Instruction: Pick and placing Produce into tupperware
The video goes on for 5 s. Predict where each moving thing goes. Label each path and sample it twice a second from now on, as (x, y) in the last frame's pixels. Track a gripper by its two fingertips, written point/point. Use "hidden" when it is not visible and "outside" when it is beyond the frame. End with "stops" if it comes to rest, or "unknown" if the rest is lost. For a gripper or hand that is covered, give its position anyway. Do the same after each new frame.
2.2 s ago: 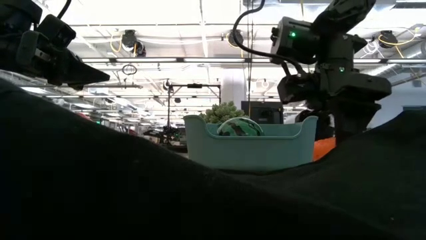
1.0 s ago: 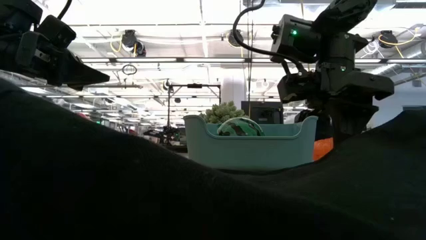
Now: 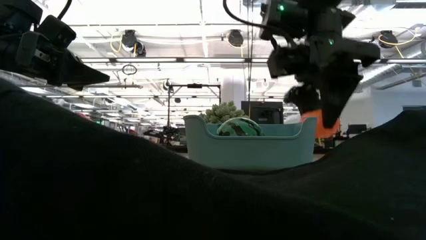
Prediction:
orange toy fruit: (320, 124) (296, 68) (283, 26) (261, 15) (260, 28) (261, 42) (264, 64) (271, 97) (276, 110) (278, 122) (281, 134)
teal plastic bin: (250, 145) (250, 145) (250, 145) (250, 145) (250, 145) (250, 145) (250, 145) (250, 145) (251, 145) (256, 145) (262, 145)
robot's right gripper: (324, 130)/(310, 136) (300, 72)/(287, 83) (284, 28)/(274, 42) (258, 13)/(252, 30) (256, 24)/(248, 41) (257, 32)/(248, 49) (264, 67)/(254, 81) (274, 105)/(263, 116) (276, 113)/(267, 124) (274, 126)/(267, 135) (279, 142)/(273, 150)

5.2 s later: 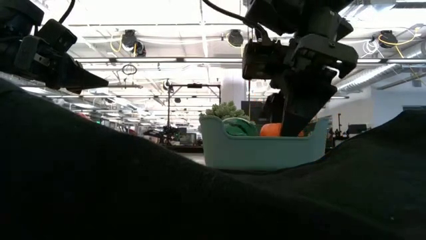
orange toy fruit: (282, 139) (285, 140) (288, 140) (286, 140) (286, 140) (289, 148) (292, 149) stops
teal plastic bin: (264, 145) (264, 145) (266, 145) (267, 145) (268, 145) (269, 144) (272, 144) stops
green striped toy watermelon: (236, 139) (236, 139) (239, 139) (240, 139) (240, 139) (242, 138) (246, 138) stops
robot's right gripper: (282, 145)/(274, 151) (285, 150)/(274, 152) (290, 150)/(278, 153) (289, 148)/(278, 153) (287, 147)/(277, 153) (287, 147)/(276, 153) (285, 125)/(277, 134) (272, 93)/(268, 103) (259, 76)/(259, 76) (254, 34)/(254, 34) outside

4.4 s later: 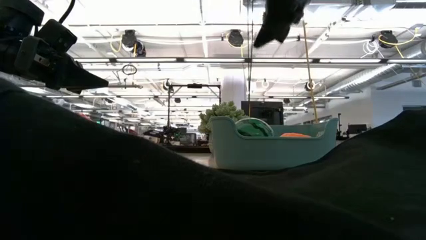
robot's left gripper: (107, 86)/(107, 86) (107, 86)/(107, 86) (108, 87)/(108, 87) (108, 87)/(108, 87) (108, 87)/(108, 87) (108, 87)/(108, 87) (108, 87)/(108, 87) (107, 86)/(107, 86) (108, 76)/(108, 75) (114, 45)/(114, 44) outside
robot's right gripper: (255, 48)/(255, 48) (275, 5)/(275, 5) (301, 11)/(301, 11) (318, 21)/(318, 21) (319, 35)/(319, 35) (325, 36)/(325, 36) (325, 43)/(325, 43) (325, 46)/(325, 46) (324, 50)/(324, 50) stops

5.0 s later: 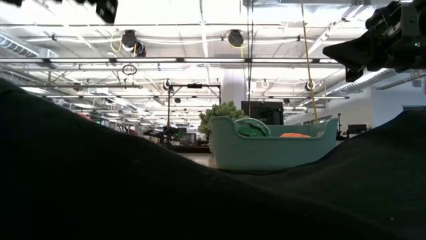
robot's left gripper: outside outside outside outside outside outside (101, 12)/outside (101, 46)/outside (79, 88)/(77, 75) (71, 94)/(77, 80) (68, 117)/(61, 109)

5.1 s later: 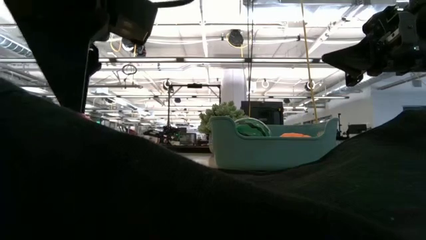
red toy apple: (75, 138) (75, 138) (75, 138) (75, 138) (75, 138) (79, 128) (105, 92) (152, 35) (158, 3) (159, 5) (163, 20)
robot's left gripper: (76, 120)/(69, 112) (86, 126)/(78, 128) (83, 144)/(73, 153) (83, 146)/(68, 154) (81, 147)/(70, 152) (83, 139)/(70, 141) (102, 102)/(89, 101) (154, 46)/(148, 36) (159, 8)/outside (160, 5)/outside (167, 29)/(164, 19)

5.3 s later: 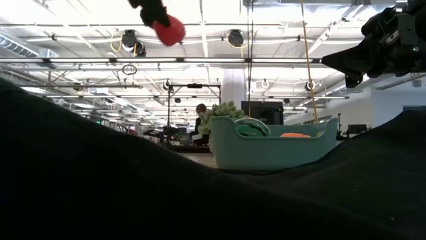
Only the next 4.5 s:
red toy apple: (169, 30) (185, 22) (198, 13) (204, 2) hidden hidden (266, 37) (264, 62) (269, 78) (275, 94)
robot's left gripper: (173, 39)/(170, 27) (187, 43)/(182, 28) (203, 28)/(196, 9) (211, 11)/outside outside outside (263, 30)/(263, 5) (267, 78)/(259, 66) (275, 81)/(266, 74) (281, 100)/(273, 95)

